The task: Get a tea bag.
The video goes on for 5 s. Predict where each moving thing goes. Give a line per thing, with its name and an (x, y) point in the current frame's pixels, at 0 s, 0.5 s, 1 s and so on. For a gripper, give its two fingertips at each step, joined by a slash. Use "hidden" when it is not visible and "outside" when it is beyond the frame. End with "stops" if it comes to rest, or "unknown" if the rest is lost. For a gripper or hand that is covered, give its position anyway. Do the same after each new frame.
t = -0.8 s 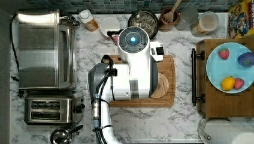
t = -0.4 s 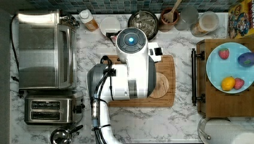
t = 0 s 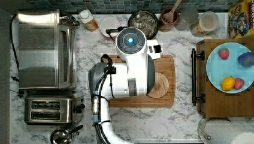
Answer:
gripper: (137, 63)/(134, 61) (137, 49)/(134, 47) (144, 40)/(141, 37) (148, 40)/(137, 31) (151, 35)/(136, 23) (154, 35)/(140, 22) (153, 35)/(141, 25) (145, 29)/(143, 27) (146, 27)/(143, 25) (145, 31)/(142, 29) (143, 37)/(140, 34)

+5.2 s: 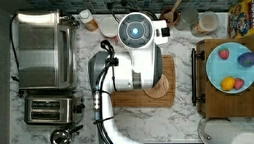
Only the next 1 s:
gripper: (141, 41)/(137, 39) (136, 58)/(133, 56) (135, 61)/(132, 59)

